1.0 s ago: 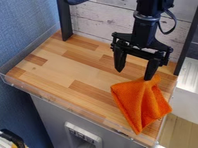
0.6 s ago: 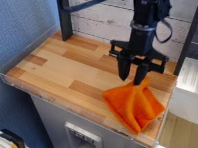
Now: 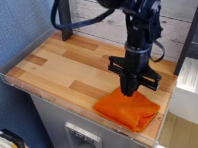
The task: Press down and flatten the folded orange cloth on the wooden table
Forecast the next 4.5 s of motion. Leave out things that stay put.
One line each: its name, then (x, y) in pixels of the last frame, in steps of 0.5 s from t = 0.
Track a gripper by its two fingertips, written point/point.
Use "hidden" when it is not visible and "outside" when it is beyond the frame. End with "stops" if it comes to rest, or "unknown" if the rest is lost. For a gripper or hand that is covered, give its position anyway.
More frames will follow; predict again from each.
orange cloth: (127, 108) (127, 108) (127, 108) (126, 107) (125, 104) (125, 102) stops
black robot gripper: (125, 95)/(130, 96) (129, 103)/(133, 104) (131, 108)/(136, 110) (129, 104)/(134, 105) (123, 89)/(133, 92) (115, 72)/(130, 77) (99, 45)/(118, 50) (84, 25)/(104, 29) (79, 21)/(99, 26) (77, 21)/(96, 25)

